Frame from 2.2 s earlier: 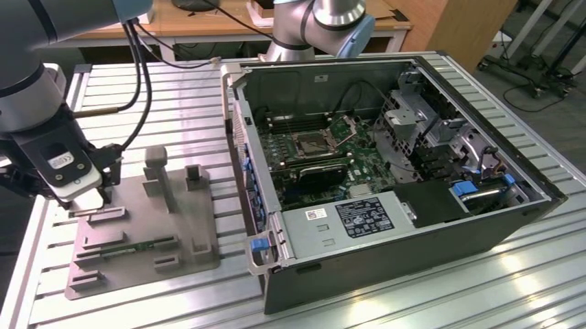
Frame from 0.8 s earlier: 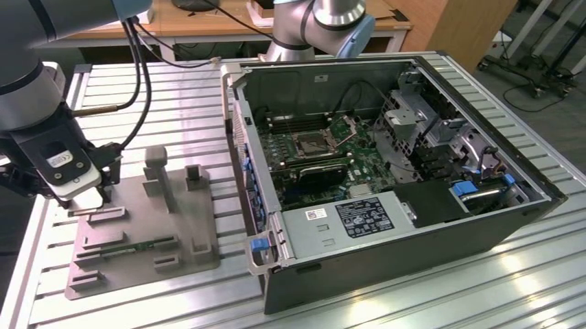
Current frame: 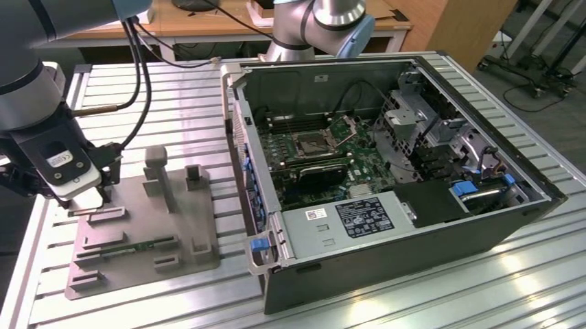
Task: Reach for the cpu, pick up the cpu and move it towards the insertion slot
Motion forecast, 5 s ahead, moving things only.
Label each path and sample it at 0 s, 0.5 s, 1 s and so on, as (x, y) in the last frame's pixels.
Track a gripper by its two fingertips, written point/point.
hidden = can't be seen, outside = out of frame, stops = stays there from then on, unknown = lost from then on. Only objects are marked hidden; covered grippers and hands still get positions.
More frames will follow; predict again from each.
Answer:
silver square CPU: (88, 201) (85, 198) (83, 194) (80, 191) (77, 186) (71, 179) (71, 178) (69, 176) (66, 173) (62, 168) (59, 164)
gripper: (133, 231)/(100, 236) (132, 229)/(100, 235) (131, 226)/(98, 232) (129, 222)/(95, 228) (127, 218)/(92, 224) (125, 214)/(90, 220) (124, 213)/(89, 219) (123, 211)/(88, 217) (122, 208)/(86, 214) (120, 205)/(84, 210) (118, 201)/(81, 206)

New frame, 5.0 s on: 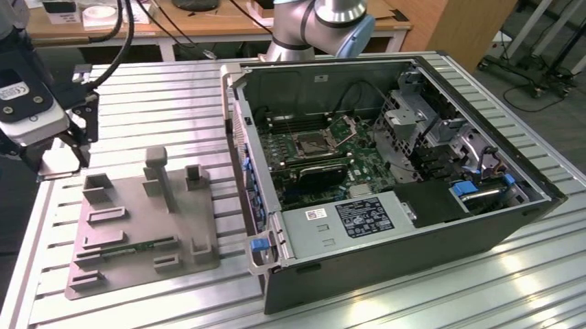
silver square CPU: (59, 164) (55, 158) (50, 152) (46, 145) (45, 145) (46, 144) (47, 144) (46, 143) (44, 140) (41, 137) (47, 136)
gripper: (118, 201)/(81, 206) (116, 197)/(79, 202) (114, 192)/(76, 197) (112, 186)/(72, 192) (111, 185)/(72, 191) (112, 185)/(72, 191) (113, 185)/(74, 191) (113, 185)/(74, 190) (111, 180)/(71, 186) stops

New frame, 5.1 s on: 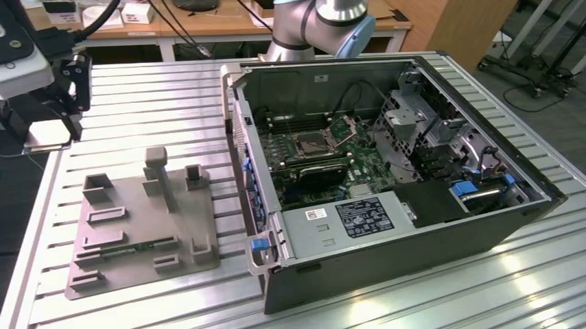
silver square CPU: (48, 136) (56, 136) (63, 135) (68, 134) (73, 133) (76, 132) stops
gripper: (114, 178)/(74, 184) (123, 177)/(83, 182) (127, 176)/(88, 182) (131, 176)/(92, 181) (135, 175)/(97, 181) (139, 175)/(100, 180) stops

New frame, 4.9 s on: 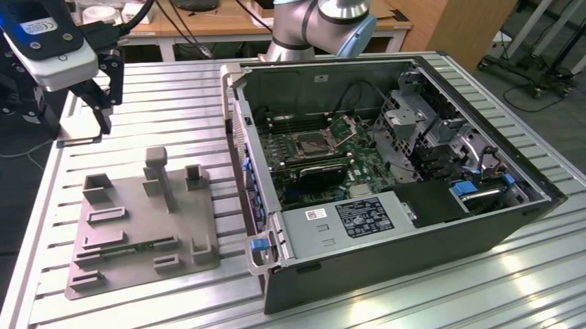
silver square CPU: (80, 131) (80, 131) (87, 129) (99, 127) (111, 126) (122, 125) (130, 124) (138, 123) (150, 123) (158, 122) (167, 121)
gripper: (141, 172)/(103, 178) (141, 172)/(103, 178) (145, 172)/(107, 177) (158, 170)/(121, 175) (171, 169)/(134, 174) (179, 167)/(143, 172) (185, 167)/(149, 172) (190, 166)/(155, 171) (202, 164)/(167, 169) (209, 164)/(174, 168) (217, 162)/(183, 167)

